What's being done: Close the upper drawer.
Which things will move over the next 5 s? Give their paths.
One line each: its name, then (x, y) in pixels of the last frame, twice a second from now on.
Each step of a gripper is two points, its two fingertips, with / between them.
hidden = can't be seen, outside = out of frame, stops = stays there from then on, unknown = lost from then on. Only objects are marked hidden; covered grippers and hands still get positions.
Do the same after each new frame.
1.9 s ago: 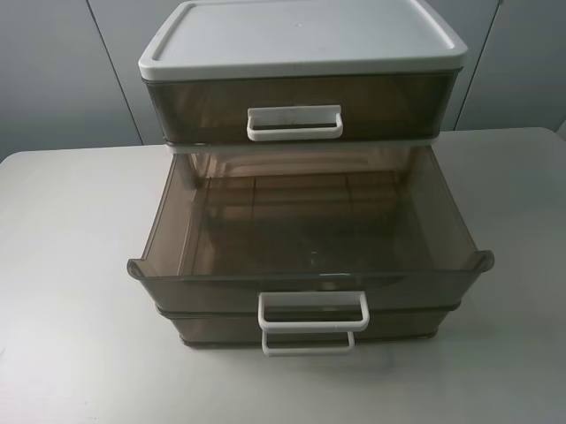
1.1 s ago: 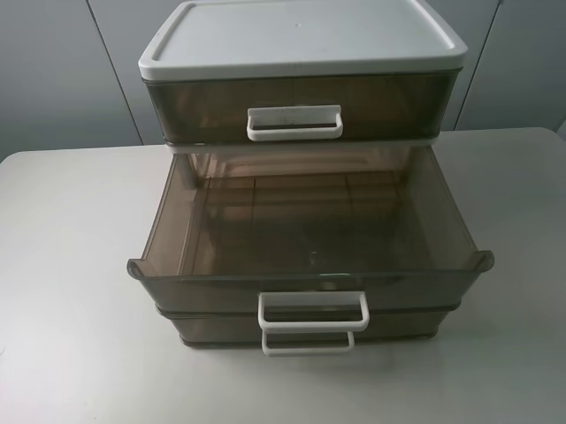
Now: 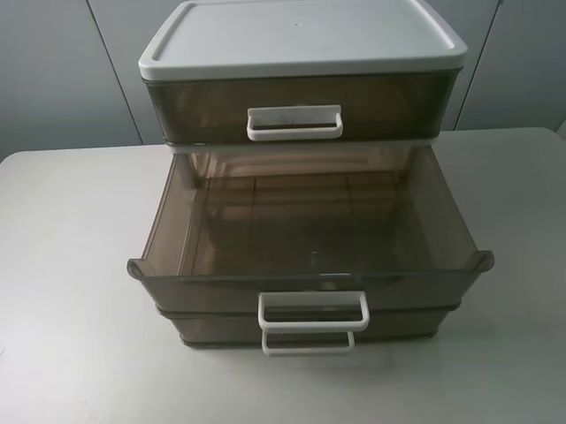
translucent brown drawer with white handle: (309, 227) (309, 227) (309, 227) (309, 227) (309, 227) (309, 227) (309, 227) (309, 226) (307, 212) (306, 202) (306, 202)
black robot gripper: outside outside (539, 115)/(504, 208) (374, 245)/(378, 400) (339, 315)/(351, 422) (321, 347)/(333, 422) (313, 333)/(325, 422) (307, 319)/(319, 422) (301, 282)/(311, 404) (299, 259)/(307, 390) (314, 269)/(323, 400)

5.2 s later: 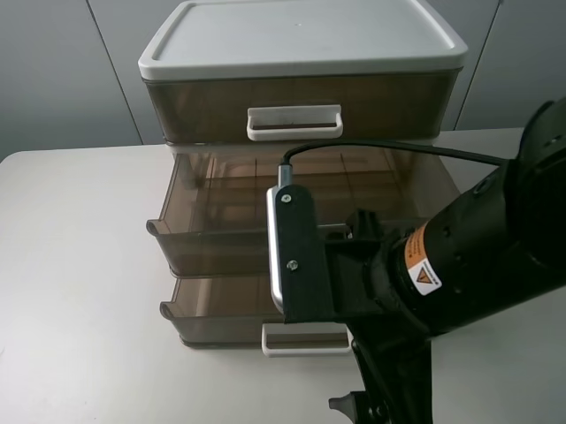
translucent brown drawer with white handle: (306, 202) (306, 198) (305, 190) (304, 182) (303, 175) (303, 169) (302, 167) (302, 167) (302, 167) (302, 164) (302, 160)
black robot gripper: (318, 272)/(329, 403) (316, 257)/(327, 386) (308, 238)/(318, 362) (301, 220)/(308, 338) (294, 202)/(297, 314) (285, 186)/(284, 289) (287, 183)/(283, 283) (301, 192)/(298, 299) (298, 191)/(291, 296) (298, 184)/(290, 285) (295, 178)/(287, 276)

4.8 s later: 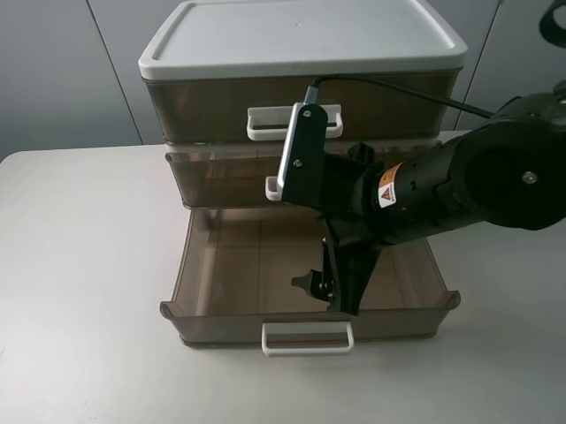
black robot gripper: (300, 181)/(291, 282) (292, 175)/(282, 270) (317, 168)/(292, 260) (437, 156)/(405, 276) outside outside outside outside outside outside outside

